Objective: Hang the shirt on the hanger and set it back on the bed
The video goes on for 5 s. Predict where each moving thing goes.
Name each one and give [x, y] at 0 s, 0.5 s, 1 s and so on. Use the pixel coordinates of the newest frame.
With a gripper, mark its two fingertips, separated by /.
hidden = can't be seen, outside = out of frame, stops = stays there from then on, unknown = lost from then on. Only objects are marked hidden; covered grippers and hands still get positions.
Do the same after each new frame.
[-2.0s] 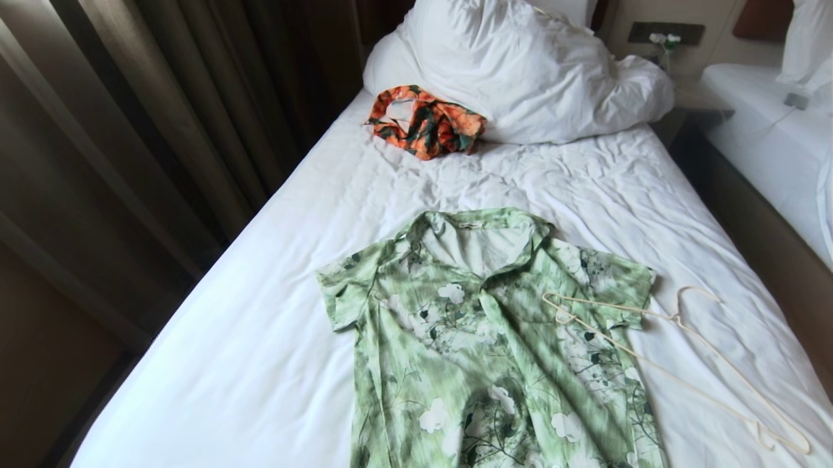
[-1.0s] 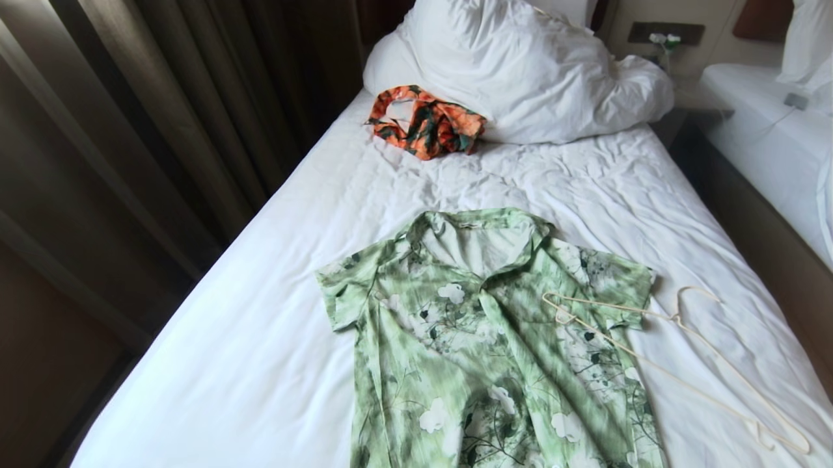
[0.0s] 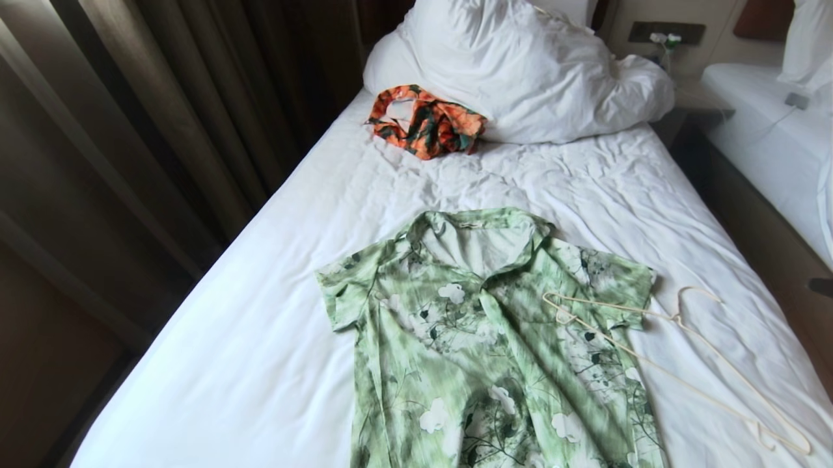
cream wire hanger: [681, 356] [681, 356] [681, 356] [681, 356] [679, 356] [674, 356] [669, 355] [666, 347] [677, 333] [695, 296] [696, 270]
robot's right gripper: [800, 278]/[801, 278] [731, 296]/[732, 297] [750, 343]/[760, 352] [730, 346]/[749, 369] [709, 342]/[723, 366] [682, 342]/[695, 362] [671, 344]/[682, 360] [679, 349]/[679, 350] [691, 331]/[691, 332] [716, 288]/[716, 288] [727, 267]/[727, 266]

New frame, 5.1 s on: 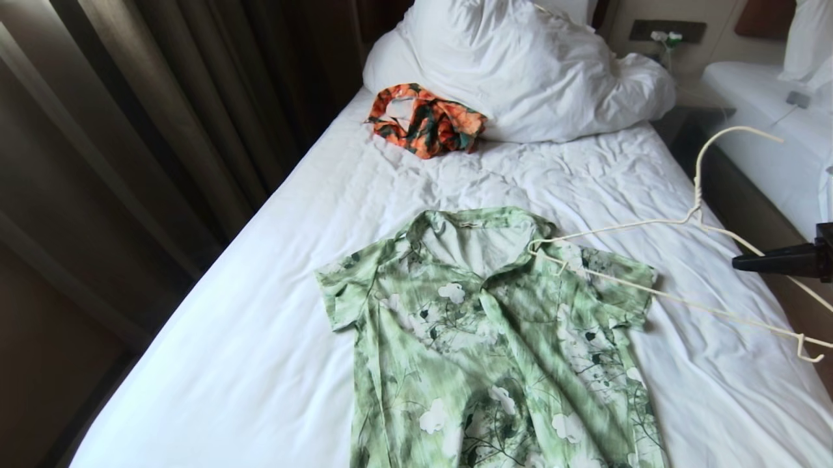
cream wire hanger: [696, 263] [689, 250] [716, 238] [725, 233] [734, 228] [739, 218] [740, 218] [739, 221] [736, 227] [730, 232] [725, 234]
robot's left gripper: outside outside outside outside outside [215, 340]/[216, 341] [349, 247]/[349, 247] [419, 248]/[419, 248] [426, 245]/[443, 244] [408, 251]/[437, 249] [402, 244]/[435, 242]
robot's right gripper: [726, 259]/[726, 258] [719, 248]/[719, 246] [745, 239]/[744, 237] [759, 239]/[758, 237] [768, 230]/[767, 228] [771, 218]/[770, 216] [771, 214]/[770, 212] [772, 218]/[771, 216] [768, 223]/[767, 221] [758, 227]/[757, 226] [752, 229]/[752, 227]

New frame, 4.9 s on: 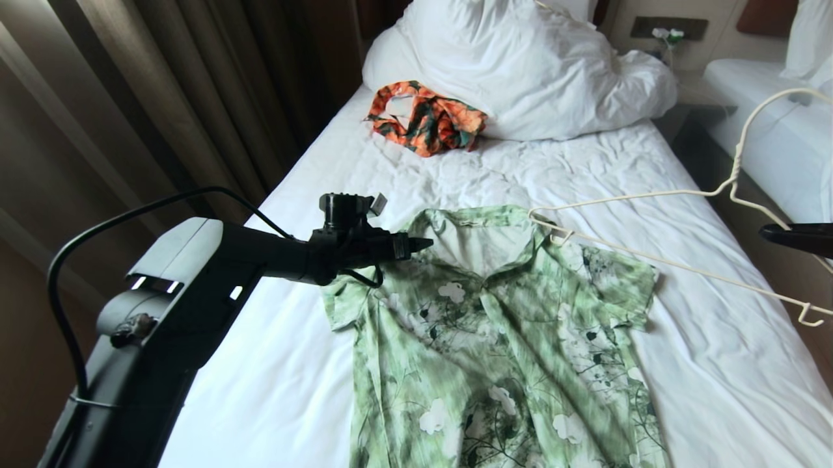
cream wire hanger: [725, 234] [724, 235] [723, 236] [721, 239] [708, 237] [670, 233] [643, 225] [636, 218] [625, 216] [589, 208] [567, 222]
robot's left gripper: [401, 246]/[433, 244] [411, 240]/[445, 239] [422, 242]/[440, 241] [431, 230]/[432, 230] [434, 216]/[435, 216] [459, 195]/[460, 195] [470, 201]/[471, 201] [467, 204]/[468, 204] [469, 193]/[470, 193] [483, 185]/[484, 185] [524, 195]/[526, 195]
robot's right gripper: [753, 228]/[753, 227] [751, 230]/[750, 228] [749, 230]/[749, 228] [748, 233]/[747, 231] [740, 228]/[739, 227] [702, 232]/[701, 230] [678, 217]/[678, 215] [681, 208]/[680, 206] [663, 210]/[662, 208] [633, 200]/[632, 198] [607, 207]/[606, 206]

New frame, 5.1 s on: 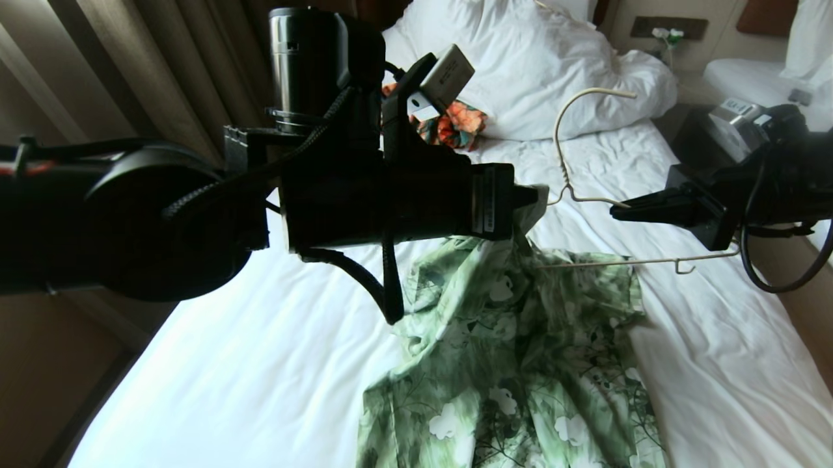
green floral shirt: [508, 346] [510, 348] [510, 352] [512, 356] [512, 360] stops
cream wire hanger: [564, 224] [554, 231] [543, 243] [540, 249] [544, 243] [546, 246] [546, 253] [545, 260] stops
robot's left gripper: [531, 196]/[533, 196] [567, 217]/[568, 217] [574, 236]/[576, 236] [578, 243]/[598, 251] [580, 291]/[643, 325] [569, 320]/[626, 353] [555, 344]/[556, 344] [474, 326]/[475, 327] [386, 328]/[410, 331] [341, 343]/[391, 341] [362, 374]/[415, 357]
robot's right gripper: [608, 208]/[607, 206] [600, 215]/[599, 213] [585, 228]/[584, 227] [582, 232]/[581, 230] [585, 227]/[584, 226] [589, 226]/[588, 225] [581, 238]/[580, 237] [580, 244]/[579, 243] stops

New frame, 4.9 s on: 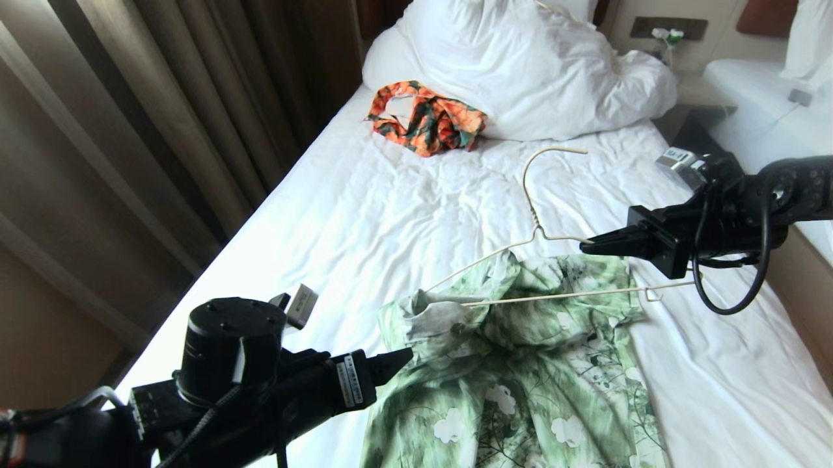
cream wire hanger: [543, 260] [544, 256] [543, 252] [543, 252] [543, 252] [542, 253] [542, 253] [541, 255] [540, 261] [538, 267] [538, 281]
robot's left gripper: [355, 366]/[409, 354] [369, 361]/[417, 332] [384, 367]/[431, 339] [405, 344]/[452, 315] [394, 328]/[440, 296] [390, 319]/[435, 287] [400, 315]/[431, 295] [410, 303]/[411, 303] [414, 272]/[415, 271] [454, 251]/[455, 251] [435, 277]/[436, 277]
robot's right gripper: [577, 245]/[576, 243] [579, 241]/[578, 240] [578, 237]/[577, 235] [577, 237]/[576, 236] [577, 236]/[576, 235] [577, 237]/[576, 236] [577, 238]/[576, 237] [577, 238]/[576, 237] [576, 237]/[575, 236] [571, 249]/[570, 247] [577, 274]/[576, 273]

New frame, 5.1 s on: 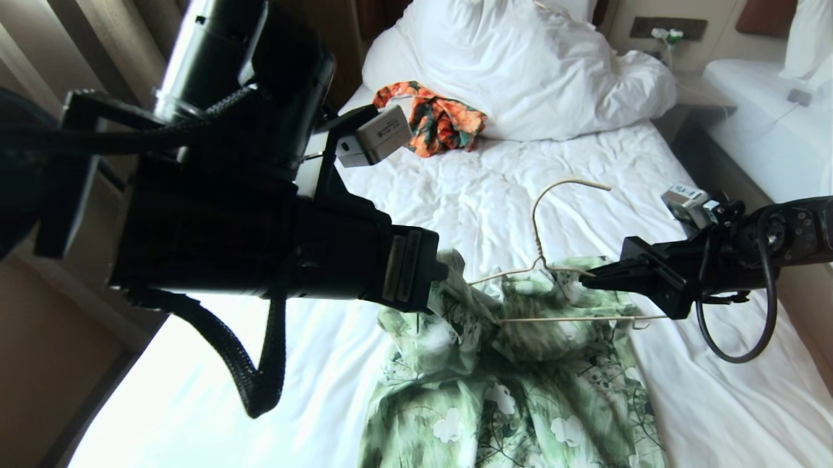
cream wire hanger: [538, 286] [518, 298] [513, 299] [513, 299] [514, 298] [515, 298] [515, 300] [516, 301] [518, 301] [516, 303] [514, 307]
robot's left gripper: [440, 271]/[441, 271] [445, 304]/[446, 305] [536, 287]/[537, 288] [656, 262]/[658, 263] [698, 281]/[700, 281] [651, 290]/[712, 309] [601, 302]/[697, 335] [612, 354]/[616, 356] [498, 397]/[500, 398] [388, 329]/[416, 349] [365, 330]/[409, 386]
robot's right gripper: [576, 279]/[575, 277] [555, 292]/[554, 290] [549, 292]/[547, 291] [551, 293]/[549, 291] [551, 294]/[550, 292] [552, 293]/[551, 291] [552, 293]/[551, 291] [551, 294]/[550, 292] [553, 293]/[551, 291] [551, 295]/[549, 294] [556, 299]/[555, 297]

